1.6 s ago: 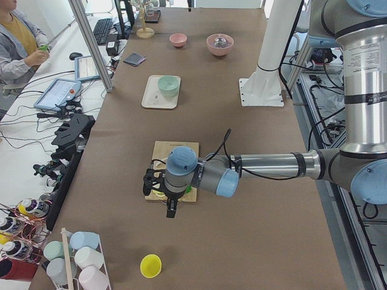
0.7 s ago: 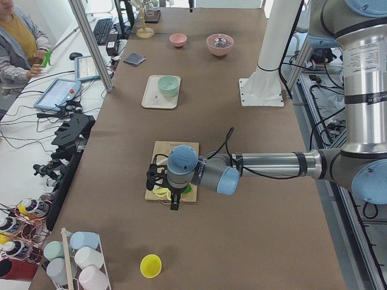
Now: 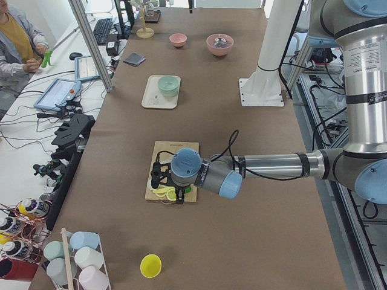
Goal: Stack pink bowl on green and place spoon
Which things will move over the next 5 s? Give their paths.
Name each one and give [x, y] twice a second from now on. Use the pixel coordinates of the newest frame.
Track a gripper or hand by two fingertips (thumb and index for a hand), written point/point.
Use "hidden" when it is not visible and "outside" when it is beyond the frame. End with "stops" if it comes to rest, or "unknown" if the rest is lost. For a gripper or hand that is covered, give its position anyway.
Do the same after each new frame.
small pink bowl: [178, 40] [178, 40] [178, 40] [178, 40] [178, 40] [174, 41] [167, 47] [167, 58] [168, 67] [168, 74] [169, 81]
hand on the left: [36, 60]/[40, 64] [29, 41]/[35, 40] [21, 22]/[31, 17] [17, 14]/[28, 6] [16, 14]/[27, 7] [15, 15]/[26, 8] [16, 16]/[27, 9] [19, 18]/[31, 11] [19, 18]/[31, 11] [18, 17]/[30, 10] [16, 16]/[28, 9]
hand on the right: [38, 48]/[42, 53] [34, 33]/[37, 33] [31, 18]/[31, 13] [29, 12]/[29, 5] [29, 12]/[29, 5] [29, 12]/[28, 5] [30, 14]/[30, 8] [33, 16]/[33, 10] [33, 16]/[33, 10] [32, 15]/[32, 8] [30, 14]/[30, 7]
robot's left gripper: [179, 197]/[180, 176] [180, 196]/[179, 175] [173, 195]/[173, 175] [173, 191]/[174, 171] [174, 189]/[174, 170] [174, 183]/[173, 164] [175, 172]/[172, 156] [170, 167]/[167, 154] stops
robot's right gripper: [190, 13]/[189, 9] [189, 18]/[188, 14] [179, 26]/[178, 21] [177, 35]/[177, 30] [178, 38]/[178, 34] [175, 37]/[175, 37] [169, 43]/[169, 43] [169, 55]/[169, 55] [171, 66]/[172, 66] [172, 72]/[172, 72] [171, 73]/[173, 72]

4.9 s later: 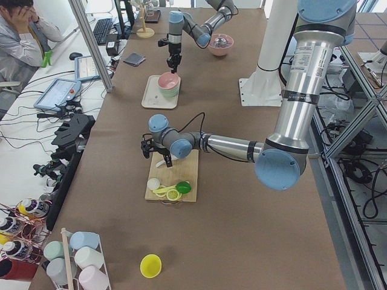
white spoon: [167, 161] [169, 140] [170, 119] [171, 98] [168, 93] [166, 88] stops
robot's left gripper: [170, 166]/[167, 156] [170, 162]/[169, 159] [165, 139]/[164, 137] [170, 103]/[169, 101] [168, 85]/[167, 82] [167, 86]/[165, 81] [169, 109]/[166, 97] [175, 148]/[177, 133] [182, 180]/[189, 164] [184, 188]/[191, 170] [182, 191]/[189, 174]
robot's right gripper: [172, 72]/[173, 72] [166, 68]/[173, 65] [165, 54]/[173, 52] [166, 40]/[172, 37] [168, 35]/[173, 32] [168, 34]/[173, 31] [169, 31]/[173, 28] [176, 24]/[178, 19] [183, 18]/[182, 13] [182, 14]/[181, 10] [178, 13]/[177, 8]

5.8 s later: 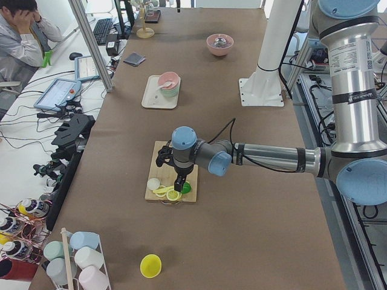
hand on the left: [18, 18]/[31, 11] [15, 14]/[26, 7] [12, 12]/[22, 4] [16, 16]/[28, 9] [19, 18]/[32, 12] [15, 14]/[26, 7] [13, 12]/[22, 4] [16, 15]/[28, 8] [15, 14]/[26, 7] stops
hand on the right: [33, 16]/[34, 10] [30, 13]/[29, 6] [27, 11]/[24, 2] [31, 14]/[30, 8] [34, 17]/[35, 11] [30, 13]/[28, 6] [27, 10]/[24, 2] [31, 13]/[30, 6] [29, 12]/[28, 4] stops
robot's left gripper: [180, 189]/[187, 172] [177, 186]/[184, 169] [175, 186]/[182, 169] [174, 186]/[181, 169] [174, 186]/[181, 169] [173, 186]/[180, 169] [172, 185]/[179, 168] [172, 185]/[179, 168] [172, 185]/[179, 168] [171, 183]/[178, 166] [170, 180]/[176, 163]

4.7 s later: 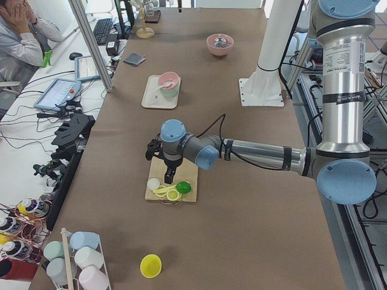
hand on the left: [13, 13]/[23, 5] [14, 13]/[24, 5] [14, 13]/[25, 5] [14, 13]/[23, 5] [13, 12]/[21, 4] [13, 11]/[20, 4] [13, 11]/[20, 4] [13, 12]/[20, 3] [14, 12]/[21, 3] [12, 12]/[18, 4] [8, 12]/[14, 5]
robot's left gripper: [170, 181]/[177, 164] [169, 179]/[176, 162] [162, 170]/[170, 153] [150, 159]/[162, 144] [142, 149]/[156, 135] [141, 148]/[155, 133] [142, 154]/[155, 139] [144, 172]/[152, 153] [156, 183]/[161, 163] [164, 197]/[167, 177] [170, 204]/[174, 185]

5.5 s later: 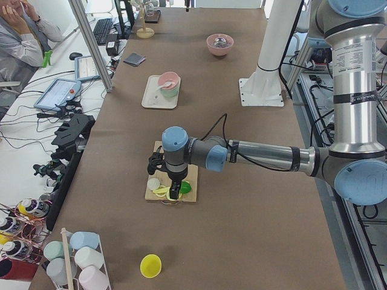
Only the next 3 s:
hand on the left: [5, 13]/[10, 6] [5, 13]/[10, 7] [8, 14]/[13, 10] [14, 17]/[19, 13] [25, 25]/[30, 20] [33, 42]/[38, 41] [42, 58]/[47, 63]
hand on the right: [25, 8]/[21, 1] [26, 7]/[23, 1] [27, 9]/[24, 2] [29, 15]/[27, 10] [35, 27]/[35, 31] [31, 18]/[29, 18] [28, 10]/[23, 5]
robot's left gripper: [176, 197]/[181, 178] [180, 196]/[185, 176] [182, 197]/[187, 177] [181, 194]/[187, 174] stops
robot's right gripper: [186, 12]/[184, 6] [186, 12]/[185, 6] [183, 13]/[184, 8] [182, 14]/[183, 8] [182, 14]/[182, 9] [182, 15]/[182, 10] [182, 21]/[182, 16]

